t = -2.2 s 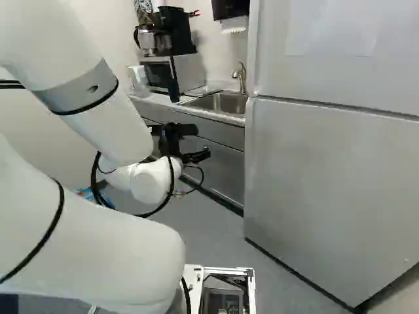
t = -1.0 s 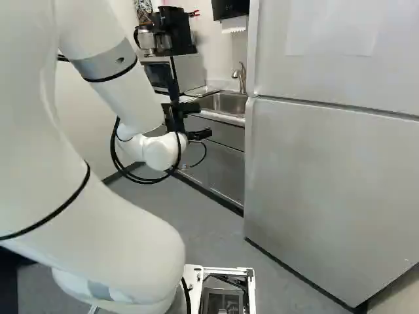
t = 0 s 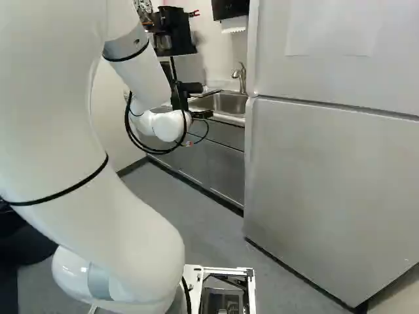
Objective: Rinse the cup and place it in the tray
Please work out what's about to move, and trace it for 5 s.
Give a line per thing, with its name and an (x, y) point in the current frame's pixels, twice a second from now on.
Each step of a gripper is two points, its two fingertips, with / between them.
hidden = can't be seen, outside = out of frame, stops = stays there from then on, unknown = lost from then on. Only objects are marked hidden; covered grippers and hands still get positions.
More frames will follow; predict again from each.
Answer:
black robot gripper: (189, 113)/(212, 113) (191, 108)/(215, 109) (195, 104)/(217, 104) (198, 99)/(220, 100) (202, 94)/(224, 95) (207, 87)/(227, 88) (210, 79)/(230, 80) (213, 71)/(233, 72) (215, 67)/(234, 67) stops

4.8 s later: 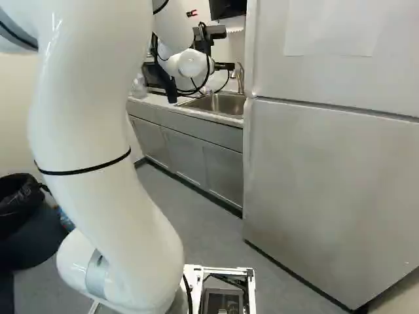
dark blue cup: (171, 92) (170, 93) (170, 95) (171, 96) (168, 99) (165, 101) (162, 103) (159, 105) (156, 108) stops
metal faucet handle: (240, 67) (243, 67) (246, 68) (249, 69) (249, 69) (249, 70) (249, 71) stops

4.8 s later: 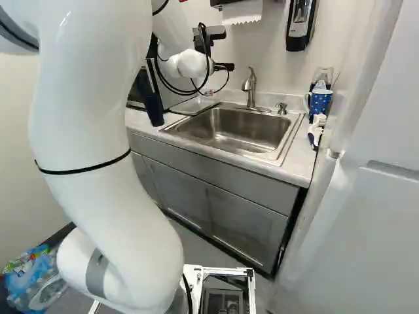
black robot gripper: (215, 66)/(234, 67) (219, 68)/(238, 69) (224, 70)/(242, 71) (230, 71)/(247, 72) (235, 71)/(252, 72) (236, 71)/(253, 71) (236, 71)/(253, 71) (240, 71)/(253, 71) (247, 71)/(253, 71) (249, 69)/(253, 69) (250, 66)/(254, 67)

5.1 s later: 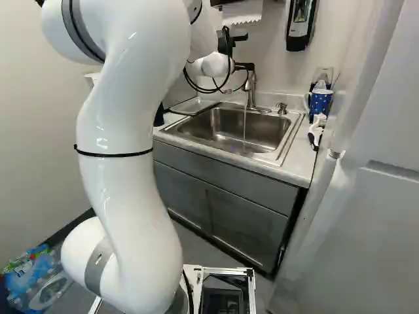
black robot gripper: (250, 66)/(254, 67) (250, 65)/(254, 66) (242, 65)/(254, 66) (234, 66)/(251, 66) (226, 68)/(244, 69) (220, 75)/(239, 76) (217, 83)/(237, 85) (214, 92)/(235, 95) (220, 100)/(243, 104) (229, 107)/(252, 113) (232, 108)/(255, 114)

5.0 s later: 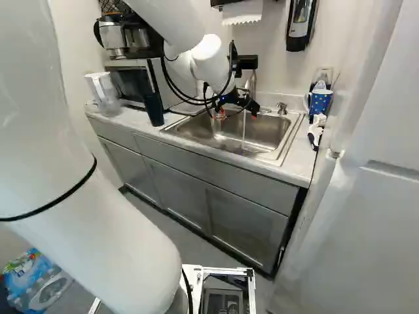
black robot gripper: (232, 108)/(255, 114) (223, 108)/(245, 114) (213, 107)/(235, 113) (203, 107)/(224, 112) (193, 107)/(213, 112) (183, 107)/(202, 112) (172, 107)/(191, 112) (164, 106)/(183, 111) (156, 105)/(175, 110) (153, 104)/(171, 108) (153, 103)/(170, 107)

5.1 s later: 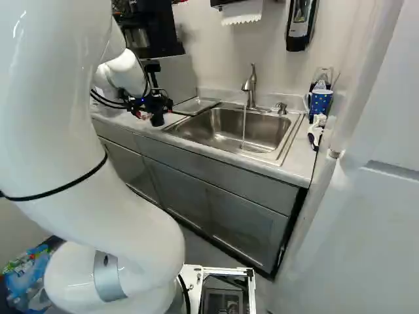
dark blue cup: (154, 109) (154, 109) (154, 109) (154, 109) (154, 109) (154, 109) (154, 109) (153, 110) (153, 109) (161, 100) (168, 94)
black robot gripper: (153, 103)/(170, 107) (152, 103)/(170, 106) (151, 103)/(170, 106) (150, 103)/(169, 106) (149, 103)/(169, 105) (148, 103)/(168, 105) (148, 103)/(168, 105) (145, 105)/(160, 107) (146, 104)/(161, 105) (154, 96)/(169, 97) (161, 90)/(176, 91)

